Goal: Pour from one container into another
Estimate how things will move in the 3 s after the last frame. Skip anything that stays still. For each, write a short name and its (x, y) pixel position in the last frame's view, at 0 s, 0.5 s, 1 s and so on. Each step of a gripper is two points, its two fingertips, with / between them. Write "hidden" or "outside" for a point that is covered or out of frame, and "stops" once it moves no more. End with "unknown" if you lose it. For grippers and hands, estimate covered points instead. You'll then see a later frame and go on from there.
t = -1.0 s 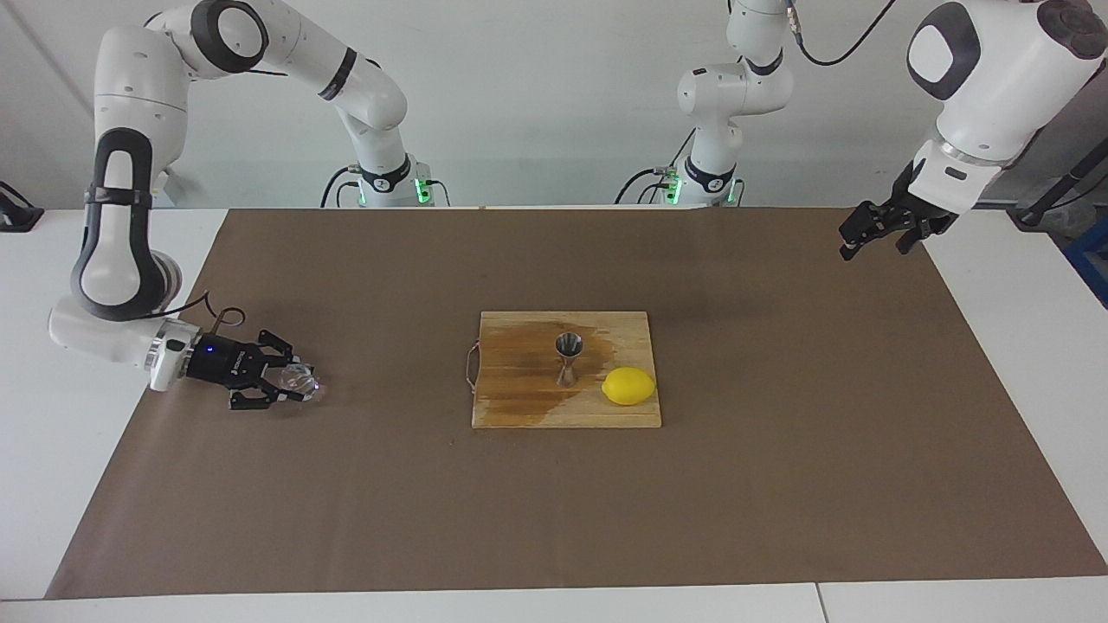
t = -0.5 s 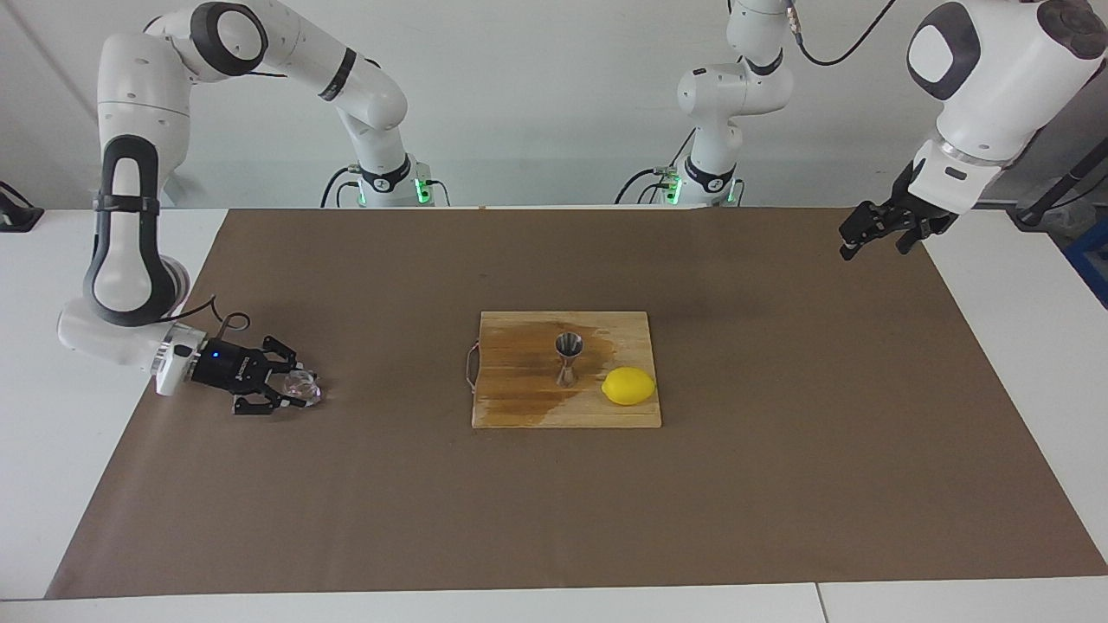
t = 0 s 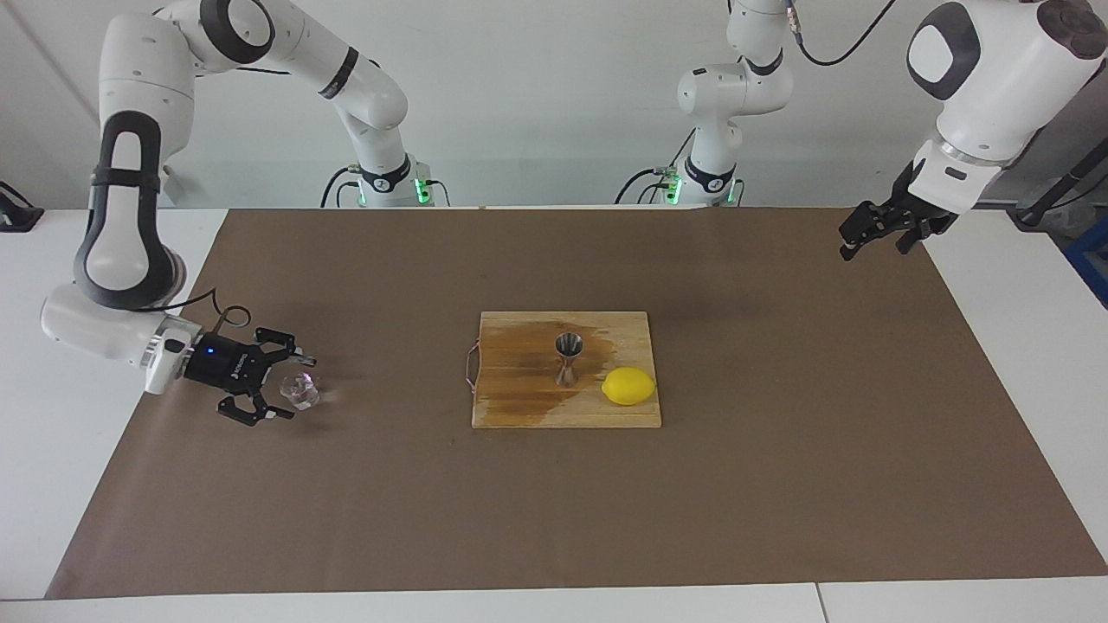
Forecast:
robot's right gripper: (295, 415)/(315, 367) (289, 377)/(328, 324) (293, 358)/(347, 329) (260, 339)/(322, 333) (261, 281)/(327, 279) (227, 242)/(294, 244) (212, 233)/(275, 237)

